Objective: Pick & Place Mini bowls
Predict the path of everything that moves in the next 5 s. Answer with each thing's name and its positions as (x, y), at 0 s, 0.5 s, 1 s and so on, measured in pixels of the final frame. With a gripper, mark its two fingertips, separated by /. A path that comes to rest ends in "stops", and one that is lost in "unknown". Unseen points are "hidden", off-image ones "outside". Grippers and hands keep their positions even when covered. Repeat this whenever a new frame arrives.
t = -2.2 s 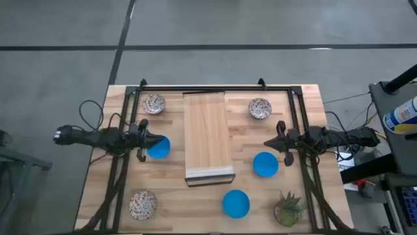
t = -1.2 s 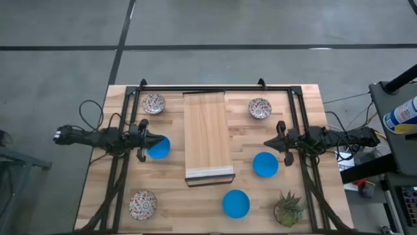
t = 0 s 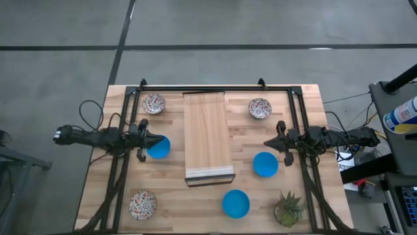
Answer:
robot's left gripper: (163, 139)/(163, 139) (163, 139)/(163, 139) (163, 139)/(163, 139) (163, 139)/(163, 139) (163, 139)/(163, 139) (163, 139)/(163, 139) (163, 139)/(163, 139) (163, 139)/(163, 139) (161, 135)/(161, 135) (160, 132)/(160, 132) (159, 131)/(159, 131)
robot's right gripper: (264, 144)/(264, 144) (264, 144)/(264, 144) (264, 144)/(264, 144) (264, 144)/(264, 144) (264, 144)/(264, 144) (264, 144)/(264, 144) (264, 144)/(264, 144) (264, 142)/(264, 142) (270, 133)/(270, 133) (279, 112)/(279, 112) (269, 116)/(268, 116)

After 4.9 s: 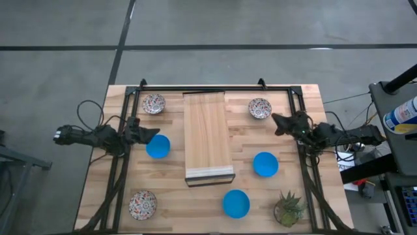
patterned mini bowl: (260, 108) (260, 108) (260, 108) (260, 108) (260, 108) (259, 108) (259, 109) (259, 108) (239, 105) (219, 102) (209, 105)
robot's right gripper: (271, 114)/(271, 115) (267, 118)/(268, 120) (269, 115)/(271, 117) (270, 107)/(273, 109) (267, 108)/(270, 109) (266, 112)/(269, 113) (266, 112)/(266, 112) (265, 112)/(266, 112) (250, 103)/(250, 103) (225, 103)/(226, 103) (213, 103)/(213, 103)

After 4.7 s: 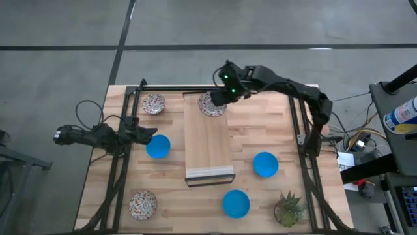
patterned mini bowl: (212, 104) (207, 106) (203, 109) stops
robot's left gripper: (157, 130)/(157, 130) (157, 130)/(157, 130) (157, 131)/(157, 131) (157, 131)/(157, 131) (157, 132)/(157, 132) (159, 132)/(159, 132) (160, 125)/(160, 125) (150, 115)/(153, 114) (148, 104)/(152, 103) (137, 101)/(142, 100) (142, 107)/(147, 106)
robot's right gripper: (220, 102)/(220, 102) (209, 104)/(209, 104) (210, 106)/(210, 106) (209, 109)/(212, 108) (208, 108)/(213, 105) (217, 107)/(221, 104) (225, 98)/(229, 95) (231, 83)/(235, 79) stops

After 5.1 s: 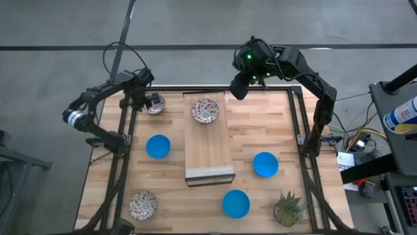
patterned mini bowl: (154, 104) (153, 104) (156, 104) (161, 103) (163, 102) (165, 96) (169, 92) (181, 95) (196, 101) (204, 107) (205, 109)
robot's left gripper: (142, 109)/(146, 108) (144, 110)/(148, 108) (147, 110)/(151, 108) (151, 105)/(151, 105) (154, 104)/(154, 104) (159, 100)/(159, 99) (159, 96)/(159, 96) (174, 98)/(174, 98) (191, 101)/(191, 101) (195, 108)/(195, 108) (194, 108)/(194, 108)
robot's right gripper: (232, 82)/(234, 79) (232, 83)/(234, 78) (232, 81)/(234, 78) (233, 80)/(234, 77) (233, 80)/(234, 77) (233, 80)/(234, 77) (233, 80)/(234, 78) (231, 81)/(232, 79) (236, 76)/(237, 74) (241, 77)/(242, 76) (241, 77)/(242, 76)

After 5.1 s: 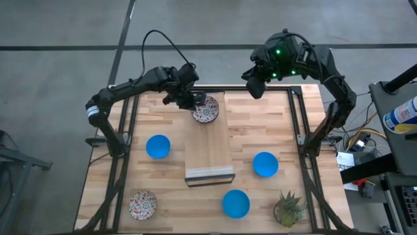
robot's left gripper: (194, 108)/(194, 108) (194, 109)/(195, 109) (194, 107)/(196, 107) (194, 106)/(198, 106) (190, 108)/(194, 108) (178, 123)/(182, 124) (163, 149)/(166, 153) (143, 173)/(144, 178) (143, 190)/(142, 195) (143, 190)/(143, 195) (144, 193)/(144, 198)
robot's right gripper: (242, 77)/(242, 76) (241, 78)/(242, 76) (241, 78)/(242, 76) (241, 78)/(242, 76) (241, 78)/(242, 76) (243, 81)/(243, 79) (247, 90)/(248, 88) (244, 108)/(244, 106) (243, 116)/(243, 114) stops

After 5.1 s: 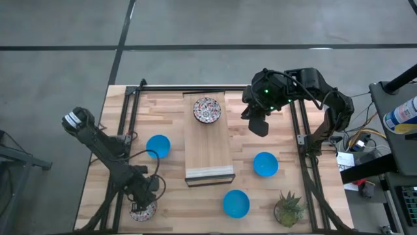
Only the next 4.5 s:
patterned mini bowl: (143, 206) (144, 205) (145, 204) (148, 200) (163, 179) (178, 139) (196, 116) (206, 106) (206, 108) (207, 109)
robot's left gripper: (144, 193)/(144, 198) (142, 192)/(142, 196) (142, 195)/(142, 195) (142, 193)/(142, 193) (158, 176)/(158, 176) (170, 138)/(170, 138) (186, 112)/(186, 112) (198, 104)/(198, 104) (194, 107)/(195, 107) (194, 109)/(195, 109)
robot's right gripper: (241, 118)/(242, 116) (241, 118)/(241, 116) (239, 117)/(240, 115) (238, 117)/(239, 115) (233, 116)/(234, 114) (217, 112)/(217, 109) (223, 117)/(223, 114) (233, 121)/(232, 120) (241, 120)/(240, 118) (239, 122)/(239, 120)

